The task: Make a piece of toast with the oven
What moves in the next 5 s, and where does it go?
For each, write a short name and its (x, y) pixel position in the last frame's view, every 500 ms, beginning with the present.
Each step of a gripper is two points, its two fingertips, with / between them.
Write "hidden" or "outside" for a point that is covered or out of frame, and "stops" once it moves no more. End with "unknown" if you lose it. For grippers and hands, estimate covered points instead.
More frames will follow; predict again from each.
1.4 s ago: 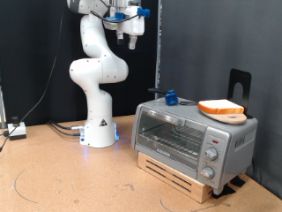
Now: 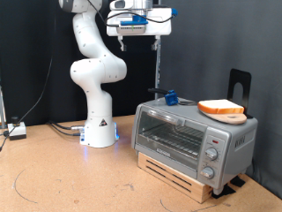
gripper: (126, 50)/(152, 49) (131, 50)/(153, 46) (140, 52)/(160, 43) (142, 65)/(160, 55) (143, 77)/(160, 66) (143, 88)/(157, 76) (138, 112)/(153, 101) (136, 122)/(152, 111) (121, 127)/(139, 118) (101, 141)/(123, 133) (113, 137)/(132, 124)

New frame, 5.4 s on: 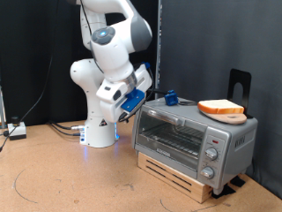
glass oven door with handle: (170, 139) (170, 139) (169, 139) (167, 141) (164, 144) (159, 152) (149, 171) (147, 177) stops
gripper: (127, 120)/(142, 104) (143, 114)/(158, 100) (140, 120)/(157, 109) (131, 124)/(149, 113) (120, 128)/(140, 118) (105, 137)/(128, 128) (98, 144)/(121, 135) (91, 149)/(115, 141) (95, 148)/(117, 137) (114, 124)/(129, 105) (119, 111)/(133, 91)

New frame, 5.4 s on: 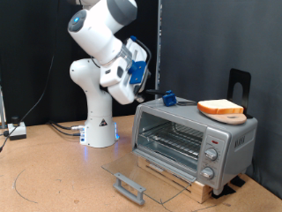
gripper: (143, 97)/(149, 78) (160, 79)/(159, 62) (171, 72)/(164, 60) (177, 61)/(166, 52) (171, 62)/(162, 57) (152, 61)/(145, 55) (150, 62)/(143, 55) (153, 80)/(149, 73) (163, 89)/(158, 81) (171, 98)/(164, 90) (173, 100)/(166, 93)

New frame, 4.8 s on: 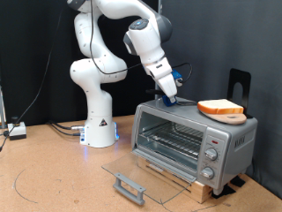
gripper: (172, 100)/(165, 92) (174, 101)/(167, 95) (175, 100)/(168, 94) (173, 101)/(168, 95) (171, 101)/(168, 97) (169, 102)/(166, 97) (170, 103)/(165, 96) (171, 102)/(166, 97) (170, 103)/(165, 96) (169, 101)/(166, 98) (171, 96)/(168, 92)

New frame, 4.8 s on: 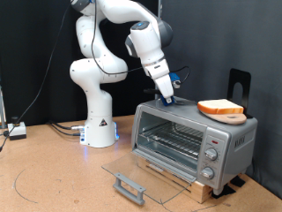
spatula with blue grip block: (169, 98) (171, 87) (166, 81) (148, 81) (134, 82) (137, 90) (142, 100) (153, 105) (164, 105) (168, 104) (166, 106)
gripper: (169, 101)/(166, 97) (171, 85)/(168, 82) (164, 84)/(163, 81) (145, 85)/(146, 82) (131, 86)/(132, 82) (134, 94)/(133, 90) (137, 104)/(135, 100) (151, 109)/(149, 105) (163, 108)/(161, 104) (166, 106)/(163, 102) (163, 109)/(161, 105)

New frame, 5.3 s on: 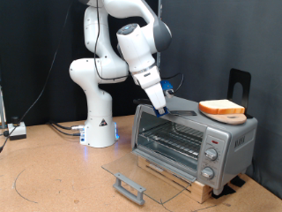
spatula with blue grip block: (164, 109) (168, 106) (173, 104) (179, 104) (188, 106) (193, 107) (194, 107) (187, 99) (175, 97) (155, 99) (133, 98)
slice of bread: (222, 107) (222, 107) (222, 107) (222, 107) (222, 108) (224, 107) (225, 104) (217, 94) (205, 92) (186, 94) (165, 94)
gripper: (162, 112)/(159, 108) (166, 109)/(164, 105) (169, 106)/(167, 103) (176, 107)/(174, 104) (186, 108)/(184, 105) (192, 111)/(190, 108) (193, 111)/(190, 108) (187, 103)/(185, 100) (178, 100)/(176, 97) (154, 103)/(152, 100) (129, 103)/(130, 99)

